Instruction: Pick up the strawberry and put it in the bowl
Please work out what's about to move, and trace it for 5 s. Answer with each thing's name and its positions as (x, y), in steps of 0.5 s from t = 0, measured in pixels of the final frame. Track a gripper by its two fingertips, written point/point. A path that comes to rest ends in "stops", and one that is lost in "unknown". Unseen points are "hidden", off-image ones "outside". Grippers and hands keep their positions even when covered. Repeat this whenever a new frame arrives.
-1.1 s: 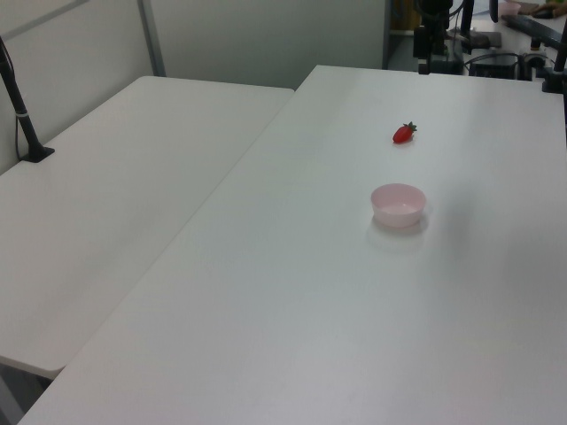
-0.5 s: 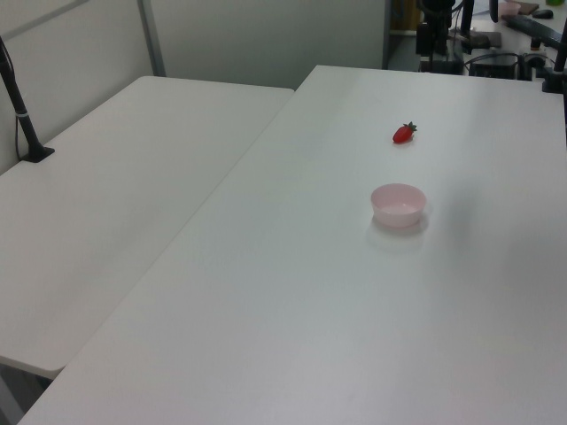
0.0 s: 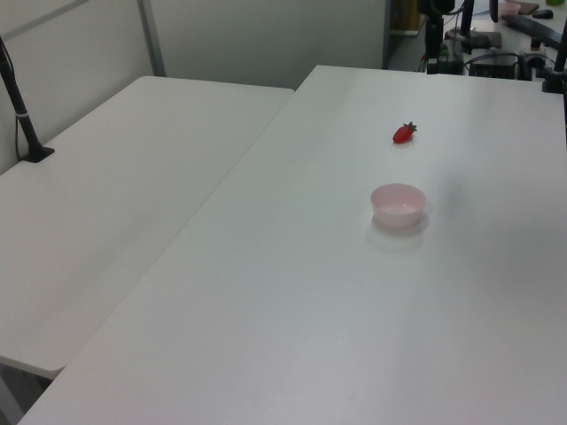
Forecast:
red strawberry: (404, 134) (404, 134) (404, 134) (404, 134) (404, 134) (404, 135) (403, 135) (404, 135) (403, 135) (399, 138) (401, 169)
gripper: (434, 58)/(432, 74) (409, 84)/(419, 99) (395, 110)/(412, 126) (397, 118)/(413, 132) (403, 129)/(418, 140) (402, 129)/(416, 140) (394, 131)/(405, 145) (394, 135)/(401, 144) (400, 133)/(405, 140) (388, 141)/(395, 148) (391, 170)/(400, 177)

